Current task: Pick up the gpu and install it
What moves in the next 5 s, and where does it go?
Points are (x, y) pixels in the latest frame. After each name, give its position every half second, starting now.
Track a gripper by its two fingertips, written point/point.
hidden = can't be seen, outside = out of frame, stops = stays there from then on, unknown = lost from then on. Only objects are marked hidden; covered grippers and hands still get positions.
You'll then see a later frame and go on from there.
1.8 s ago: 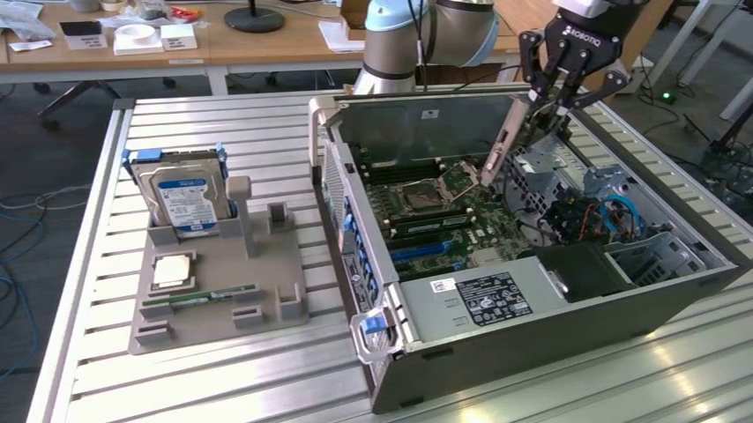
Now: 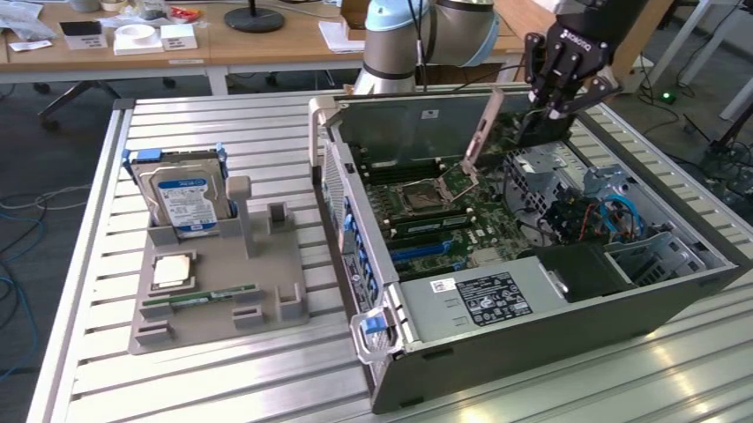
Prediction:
graphics card with metal bracket: (521, 127) (519, 129) (516, 132) (514, 135) (512, 138) (510, 141) (505, 144) (500, 147) (496, 150) (493, 152) (490, 155)
gripper: (532, 122)/(540, 130) (532, 123)/(539, 130) (529, 125)/(537, 132) (525, 130)/(533, 137) (524, 132)/(531, 140) (522, 135)/(528, 143) (517, 138)/(523, 146) (513, 141)/(519, 149) (509, 144)/(515, 152) (506, 146)/(512, 154) (498, 150)/(504, 158)

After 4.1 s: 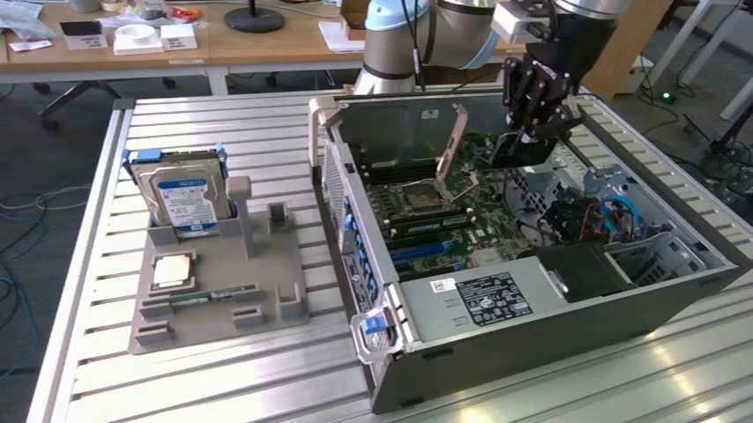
graphics card with metal bracket: (495, 150) (492, 153) (489, 155) (486, 158) (483, 160) (482, 162) (481, 164) (480, 166) (478, 170) (476, 174) (476, 178)
gripper: (509, 144)/(515, 152) (504, 147)/(510, 155) (497, 151)/(503, 159) (496, 151)/(502, 159) (495, 155)/(501, 163) (493, 158)/(499, 166) (494, 160)/(499, 168) (493, 160)/(498, 169) (490, 164)/(495, 172) (490, 169)/(495, 178) (489, 176)/(494, 184)

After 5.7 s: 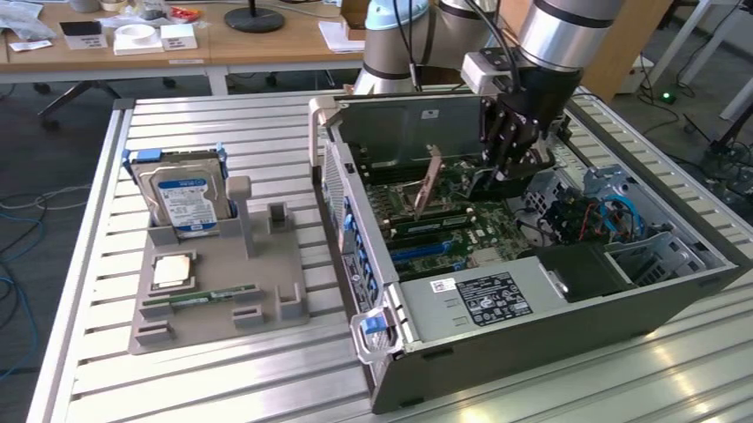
graphics card with metal bracket: (473, 182) (469, 186) (465, 190) (461, 194) (457, 198) (452, 202) (448, 206) (446, 208) (444, 210) stops
gripper: (486, 179)/(491, 188) (481, 181)/(486, 189) (478, 186)/(483, 194) (473, 192)/(478, 200) (471, 193)/(476, 202) (466, 197)/(471, 206) (462, 201)/(467, 209) (461, 202)/(466, 211) (458, 205)/(463, 213) (456, 207)/(460, 216) (454, 210)/(459, 219)

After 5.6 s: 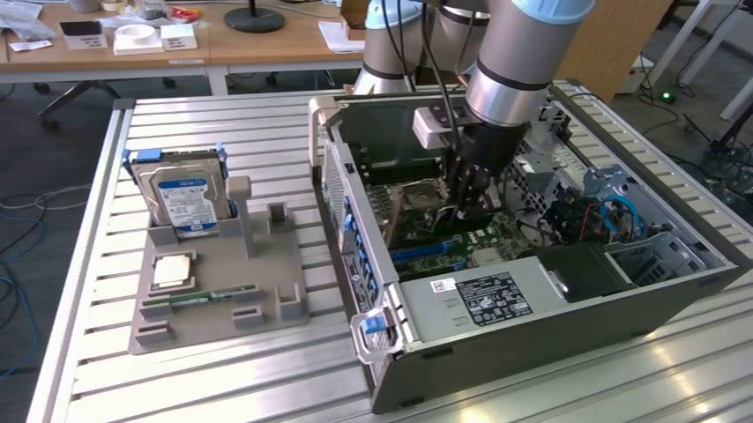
graphics card with metal bracket: (438, 219) (435, 220) (433, 221) (430, 223) (427, 224) (425, 226) stops
gripper: (450, 215)/(455, 224) (446, 216)/(451, 225) (443, 218)/(448, 226) (440, 219)/(444, 228) (438, 220)/(443, 229) (436, 222)/(440, 231) stops

